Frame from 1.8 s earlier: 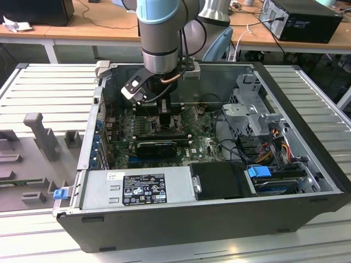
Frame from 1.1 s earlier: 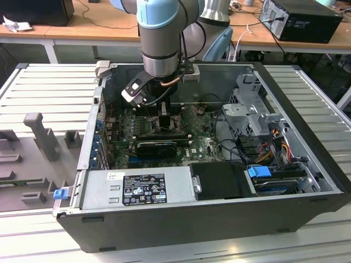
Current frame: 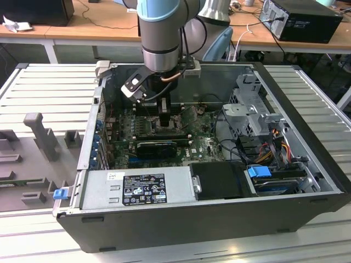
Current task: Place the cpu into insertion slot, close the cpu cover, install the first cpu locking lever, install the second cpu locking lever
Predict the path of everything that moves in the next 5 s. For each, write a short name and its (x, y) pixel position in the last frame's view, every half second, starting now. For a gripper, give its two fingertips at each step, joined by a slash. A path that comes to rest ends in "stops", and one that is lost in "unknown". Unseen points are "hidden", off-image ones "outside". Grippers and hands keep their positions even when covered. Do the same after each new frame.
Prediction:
gripper: (165, 128)/(164, 119) (164, 124)/(164, 123) (164, 122)/(164, 122) (164, 121)/(164, 121) (166, 121)/(166, 120) (168, 121)/(168, 120) (168, 120)/(168, 120) (168, 118)/(168, 118) stops

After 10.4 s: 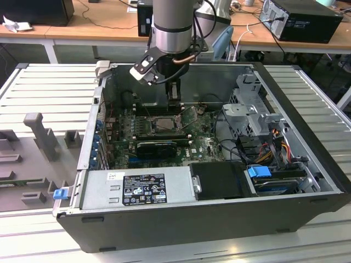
gripper: (172, 112)/(172, 112) (172, 111)/(172, 111) (175, 111)/(175, 111) (178, 111)/(178, 111) (183, 111)/(183, 110) (185, 111)/(185, 111) (190, 111)/(190, 111) (198, 111)/(198, 111) (204, 112)/(204, 112) (202, 115)/(202, 114) (201, 115)/(201, 114)

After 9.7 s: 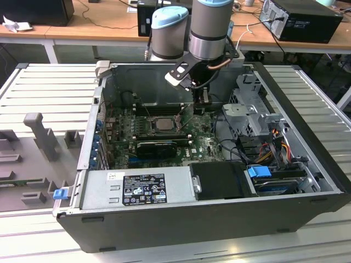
metal cpu cover: (185, 116) (184, 115) (182, 115) (181, 115) (178, 116) (174, 119) (170, 121) (166, 124) stops
gripper: (197, 115)/(197, 115) (196, 115)/(196, 115) (195, 115)/(195, 115) (193, 115)/(193, 115) (192, 115)/(192, 115) (188, 115)/(188, 115) (184, 115)/(184, 115) (179, 115)/(179, 115) (178, 118)/(178, 118) (169, 119)/(169, 119) (165, 119)/(165, 119)

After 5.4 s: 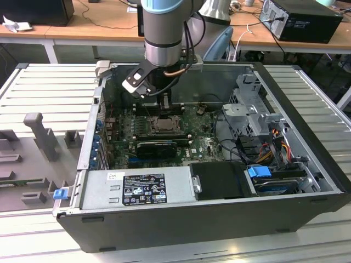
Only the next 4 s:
gripper: (163, 119)/(163, 119) (163, 119)/(163, 119) (163, 118)/(163, 118) (163, 115)/(163, 115) (163, 114)/(163, 114) (163, 112)/(163, 112) (164, 110)/(164, 110) (164, 107)/(164, 107) (164, 105)/(164, 104)

